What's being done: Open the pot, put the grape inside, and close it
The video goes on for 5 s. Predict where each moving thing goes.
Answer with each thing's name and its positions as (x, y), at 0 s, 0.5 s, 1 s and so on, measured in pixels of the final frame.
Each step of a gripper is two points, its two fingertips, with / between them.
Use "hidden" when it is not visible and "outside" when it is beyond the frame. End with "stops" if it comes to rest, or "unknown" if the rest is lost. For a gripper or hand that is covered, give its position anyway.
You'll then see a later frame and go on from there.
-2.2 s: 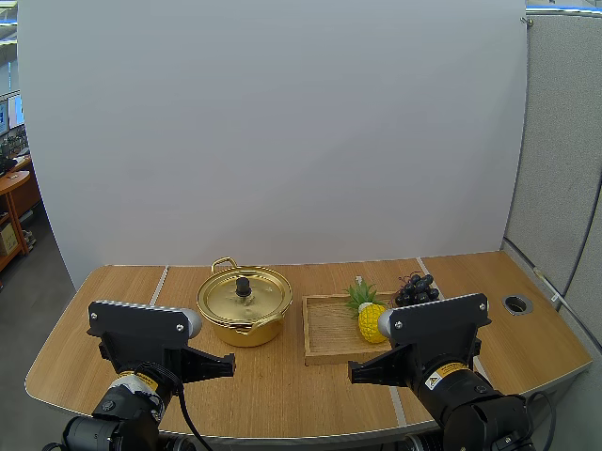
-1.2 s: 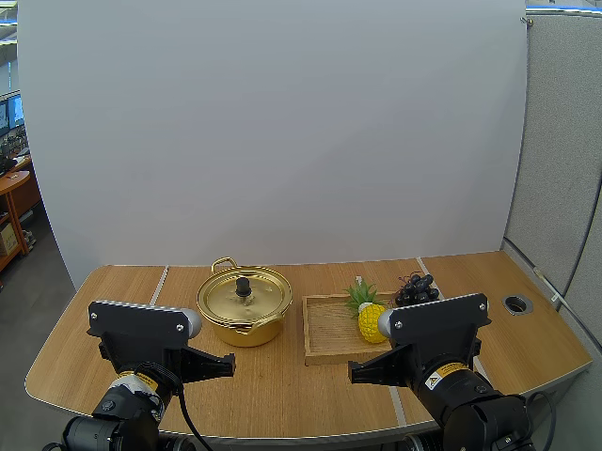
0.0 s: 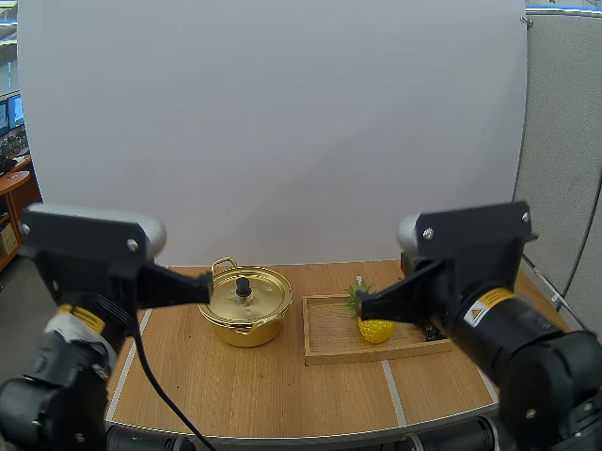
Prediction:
robot's left gripper: (161, 235)/(161, 235) (142, 186)/(142, 186) (162, 216)/(162, 216) (180, 226)/(180, 226) (197, 244)/(198, 244) (178, 242)/(221, 258) (179, 237)/(220, 255) (204, 234)/(236, 254) (239, 252)/(265, 272) (237, 266)/(262, 286) (239, 267)/(263, 286)
robot's right gripper: (410, 266)/(410, 266) (427, 222)/(427, 222) (425, 229)/(425, 229) (434, 245)/(434, 245) (415, 271)/(415, 271) (386, 255)/(437, 254) (383, 257)/(436, 256) (386, 284)/(439, 283) (390, 291)/(444, 289) stops

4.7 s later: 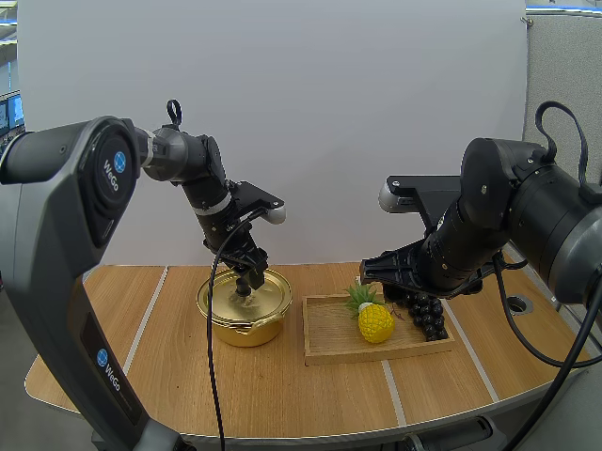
gold pot lid with black knob: (245, 295) (245, 295) (245, 294) (244, 283) (223, 193) (201, 83) (189, 15) (186, 2) stops
robot's left gripper: (238, 261)/(262, 281) (239, 273)/(262, 291) (241, 279)/(259, 293) (244, 273)/(253, 280) (231, 188)/(242, 197) (192, 47)/(207, 56) outside stops
robot's right gripper: (391, 293)/(445, 290) (391, 293)/(445, 290) (391, 293)/(445, 290) (391, 293)/(445, 290) (391, 293)/(445, 290) (391, 293)/(445, 290) (395, 293)/(449, 290) (424, 293)/(475, 286) (418, 272)/(463, 266) (414, 277)/(452, 273) (407, 287)/(442, 284)

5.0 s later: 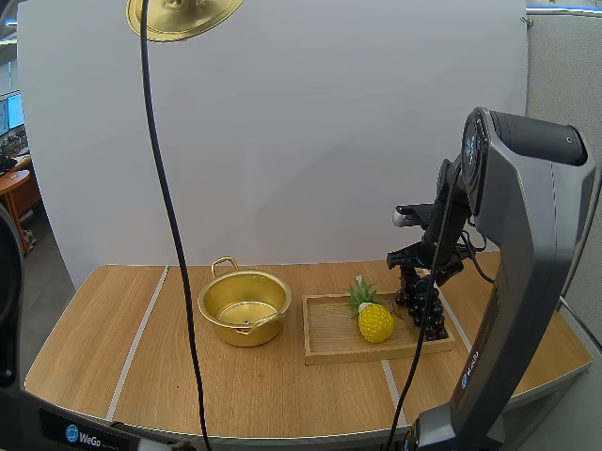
bunch of dark grapes: (422, 306) (422, 307) (421, 308) (420, 308) (420, 308) (419, 309) (412, 302) (386, 269) (360, 237) (311, 222) (267, 244)
robot's right gripper: (407, 287)/(442, 284) (404, 300)/(440, 297) (404, 309)/(440, 306) (404, 315)/(439, 312) (402, 314)/(437, 311) (406, 318)/(428, 317) (401, 314)/(423, 315) (401, 259)/(424, 261) (382, 221)/(405, 223) (294, 229)/(316, 226) (241, 248)/(263, 241)

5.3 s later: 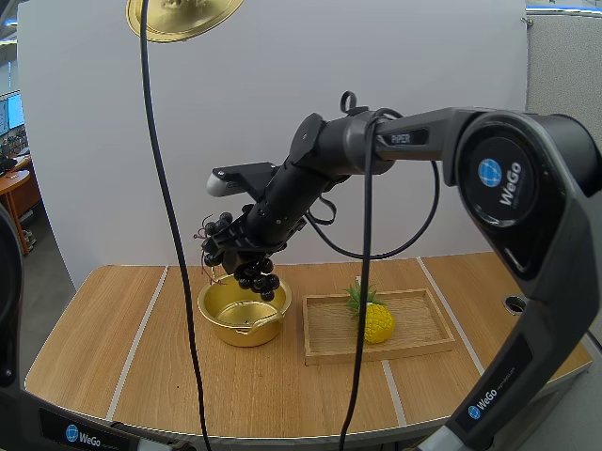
gold pot with two handles: (245, 306) (245, 306) (245, 306) (245, 306) (245, 306) (245, 306) (259, 314) stops
bunch of dark grapes: (240, 256) (241, 269) (243, 282) (244, 291) (246, 295) (246, 297) (256, 309) stops
robot's right gripper: (228, 266)/(249, 259) (229, 274)/(248, 265) (235, 295)/(253, 286) (238, 312)/(256, 304) (248, 313)/(266, 305) (248, 315)/(266, 307) (256, 329)/(274, 321) (248, 331)/(279, 319) (244, 316)/(277, 303) (235, 264)/(271, 252) (232, 218)/(271, 206)

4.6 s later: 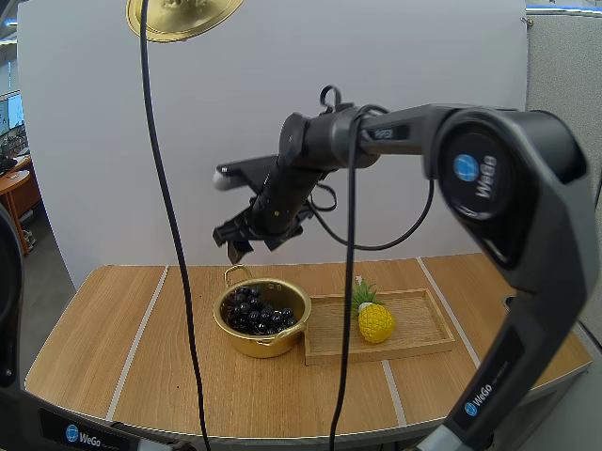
gold pot lid with black knob: (185, 1) (185, 1) (185, 1) (185, 1) (187, 3) (189, 7) (191, 10) (212, 104) (233, 198) (245, 241) (252, 268)
robot's left gripper: outside outside outside outside outside outside outside (206, 63)/(220, 72) (236, 180)/(246, 190) (245, 227)/(254, 235) (252, 239)/(261, 246)
robot's right gripper: (234, 254)/(270, 242) (232, 210)/(272, 198) (254, 178)/(263, 176) (273, 163)/(273, 163) (316, 171)/(316, 171) (401, 143)/(401, 143) (428, 133)/(428, 133) (434, 133)/(434, 133) (443, 133)/(443, 133) stops

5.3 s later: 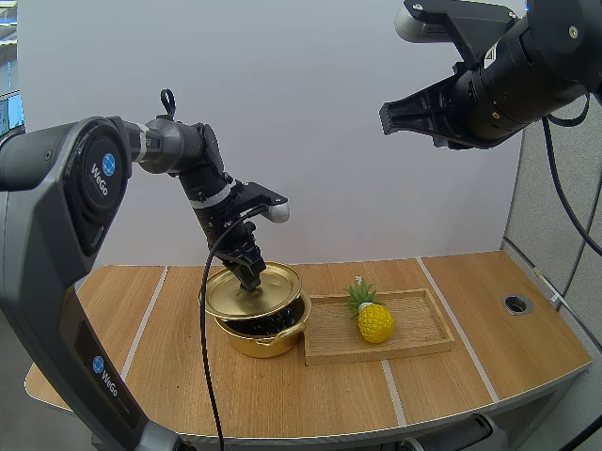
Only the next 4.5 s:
gold pot lid with black knob: (250, 290) (263, 289) (261, 299) (261, 297) (260, 299) stops
robot's left gripper: (251, 270)/(259, 277) (264, 272)/(271, 281) (262, 282)/(268, 290) (262, 282)/(269, 290) (262, 284)/(268, 292) (256, 289)/(263, 297) (253, 290)/(263, 302) (245, 254)/(266, 277) (223, 132)/(255, 162) (159, 54)/(204, 93)

